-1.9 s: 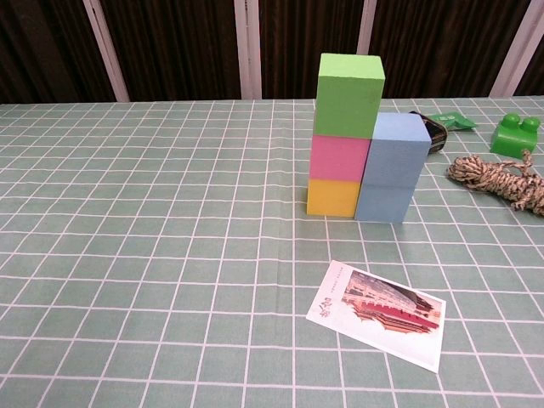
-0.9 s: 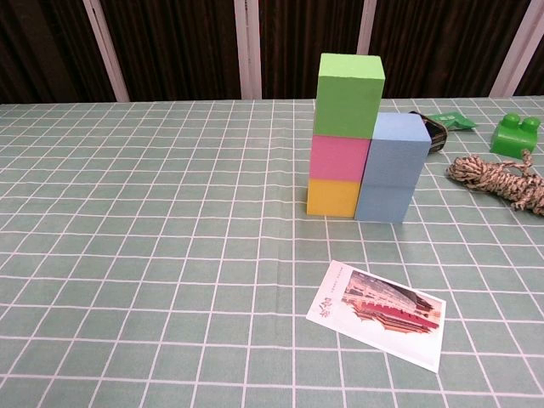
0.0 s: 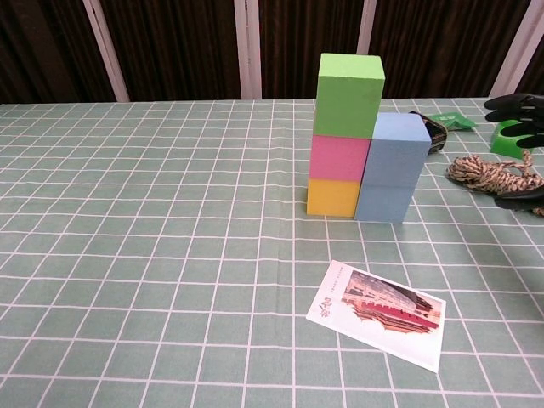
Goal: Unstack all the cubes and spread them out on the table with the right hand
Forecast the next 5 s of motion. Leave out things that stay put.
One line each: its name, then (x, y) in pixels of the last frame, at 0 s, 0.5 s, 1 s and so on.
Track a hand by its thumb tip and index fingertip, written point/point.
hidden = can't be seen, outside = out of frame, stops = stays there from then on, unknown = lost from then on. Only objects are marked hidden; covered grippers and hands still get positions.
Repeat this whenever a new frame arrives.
blue cube: (396, 149) (396, 149) (396, 149) (396, 151) (432, 132) (524, 139) (542, 212) (529, 234) stops
black five-fingered robot hand: (496, 201)/(485, 105) (434, 181)/(438, 97) (399, 164)/(406, 87) (380, 157)/(384, 105) (414, 138)/(418, 92) (514, 143)/(525, 95) (542, 228)/(536, 167) (541, 251)/(524, 156) (459, 205)/(456, 122) (395, 191)/(398, 121) (383, 198)/(391, 134)

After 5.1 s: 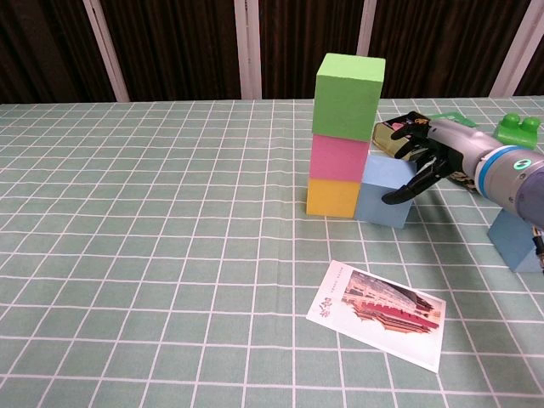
blue cube: (386, 190) (405, 156) (451, 131) (479, 130) (483, 141) stops
black five-fingered robot hand: (382, 199)/(392, 137) (400, 161)/(414, 106) (443, 136)/(461, 83) (473, 134)/(492, 80) (479, 131)/(498, 65) (504, 146)/(489, 67) (468, 145)/(458, 61) (405, 126)/(409, 48) (348, 115)/(356, 45) (327, 102)/(341, 38) (337, 93)/(348, 46)

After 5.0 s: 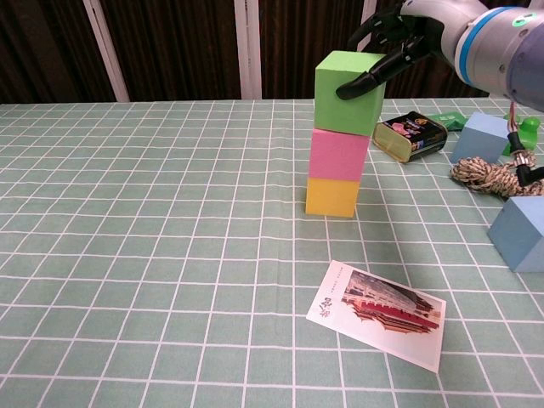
green cube: (350, 92) (357, 70) (346, 49) (335, 72) (353, 116) (348, 141) (346, 145) (346, 145) (346, 145) hidden (346, 145)
pink cube: (339, 144) (339, 144) (339, 144) (339, 144) (339, 144) (339, 144) (339, 144) (339, 144) (336, 143) (351, 126) (410, 214)
black five-fingered robot hand: (337, 93)/(348, 46) (343, 71)/(357, 24) (330, 50)/(352, 11) (318, 76)/(337, 34) (318, 99)/(339, 38) (328, 101)/(337, 29) (342, 129)/(343, 53) (330, 141)/(335, 70) (324, 145)/(332, 82) (342, 126)/(348, 62) (405, 225)/(388, 140)

